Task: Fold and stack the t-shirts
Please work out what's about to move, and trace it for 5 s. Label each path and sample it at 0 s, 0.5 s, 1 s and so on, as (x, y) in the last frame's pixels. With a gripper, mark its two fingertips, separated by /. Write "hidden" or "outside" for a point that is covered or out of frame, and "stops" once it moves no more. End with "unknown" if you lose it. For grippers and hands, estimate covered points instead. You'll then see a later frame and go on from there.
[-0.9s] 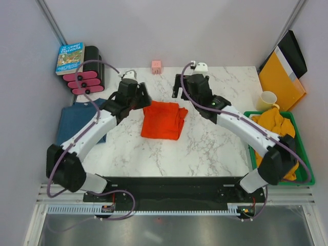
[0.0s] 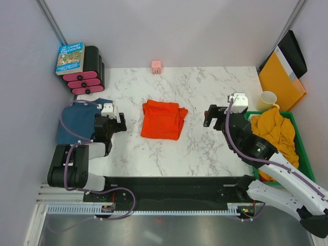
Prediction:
robot's left gripper: (109, 119)/(125, 119) (110, 118)/(126, 118) (109, 117)/(126, 118) (110, 116)/(126, 118) (117, 104)/(132, 105) (128, 124)/(128, 124) (132, 119)/(140, 118) (134, 120)/(144, 119) (142, 120)/(152, 119) (143, 119)/(152, 120) (145, 121)/(152, 122)
robot's right gripper: (206, 112)/(225, 112) (206, 118)/(225, 119) (196, 113)/(215, 114) (187, 105)/(206, 108) (179, 113)/(179, 113) (163, 111)/(163, 111) (162, 112)/(162, 112) (164, 119)/(164, 119) (166, 122)/(166, 122) stops

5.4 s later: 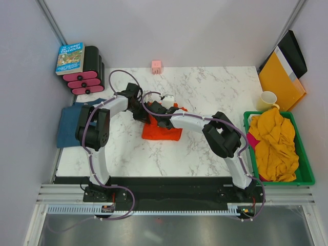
orange folded t-shirt: (164, 121) (162, 122) (155, 121) (139, 114) (113, 112) (99, 114) (92, 119) (83, 123) (78, 124) stops
robot's left gripper: (150, 123)/(150, 123) (149, 121)/(149, 121) (145, 116)/(145, 116) (136, 105)/(136, 105) (113, 102)/(113, 102) (93, 106)/(93, 106) (77, 113)/(77, 113) (70, 124)/(70, 124) (59, 122)/(59, 122) (50, 123)/(68, 124) (71, 108)/(72, 108)
robot's right gripper: (166, 123)/(166, 123) (161, 119)/(169, 120) (164, 107)/(174, 109) (175, 113)/(186, 114) (182, 120)/(193, 120) (185, 125)/(195, 125) (186, 126)/(196, 127) (185, 129)/(195, 129) (184, 130)/(194, 131) (182, 131)/(192, 131) (178, 131)/(188, 131)

